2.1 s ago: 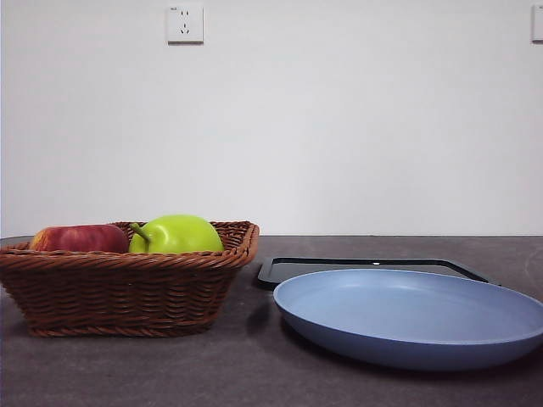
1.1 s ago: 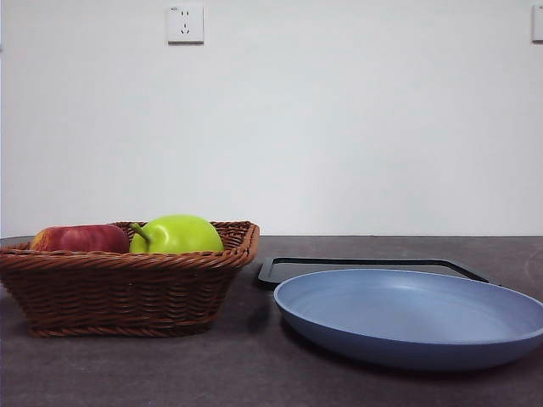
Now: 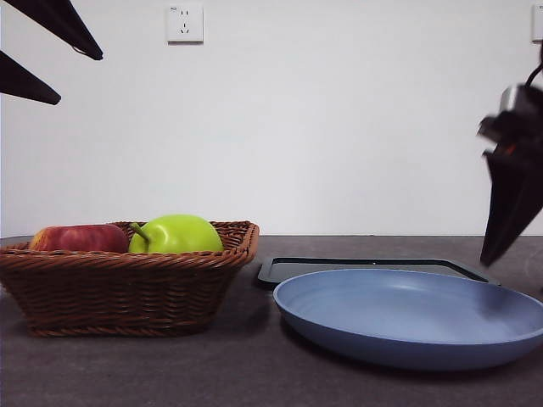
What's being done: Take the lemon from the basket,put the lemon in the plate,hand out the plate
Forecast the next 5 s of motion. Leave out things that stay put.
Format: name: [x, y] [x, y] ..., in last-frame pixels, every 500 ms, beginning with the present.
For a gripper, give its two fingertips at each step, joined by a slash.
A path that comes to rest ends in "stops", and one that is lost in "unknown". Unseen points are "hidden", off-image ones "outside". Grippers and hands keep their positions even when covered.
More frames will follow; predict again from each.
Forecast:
blue plate: [411, 319] [405, 317] [419, 253] [429, 210] [429, 211] [423, 201] [416, 193] [422, 201] [415, 211] [387, 232] [376, 254]
yellow lemon: hidden hidden hidden hidden hidden [266, 75] [386, 115] [407, 158] [412, 175] [384, 219] [372, 244]
left gripper: [59, 100]/[101, 57] [55, 105]/[98, 61] [95, 140]/[143, 110] [152, 213]/[202, 202] [166, 185]/[219, 179] [242, 90]/[308, 76] [358, 129]/[441, 111] [351, 116]/[433, 92] [325, 45]/[395, 0] outside outside
right gripper: [484, 264]/[490, 265] [501, 311]/[518, 331] [525, 241]/[534, 252] [536, 199]/[541, 210] [536, 198]/[541, 210] [528, 193]/[537, 204] [523, 192]/[532, 202] [529, 198]/[537, 209] outside [469, 233]/[478, 239] [444, 252]/[457, 261]

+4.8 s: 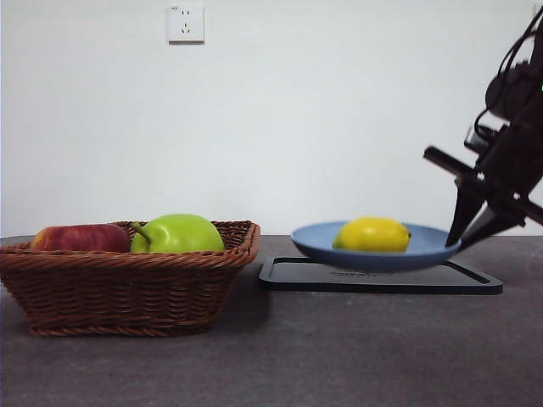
blue plate: [376, 247] [376, 264] stops
yellow lemon: [372, 238] [371, 250] stops
right gripper: [447, 246]/[455, 252] [444, 241]/[463, 251] [470, 135]/[487, 144] outside outside outside outside outside outside outside outside

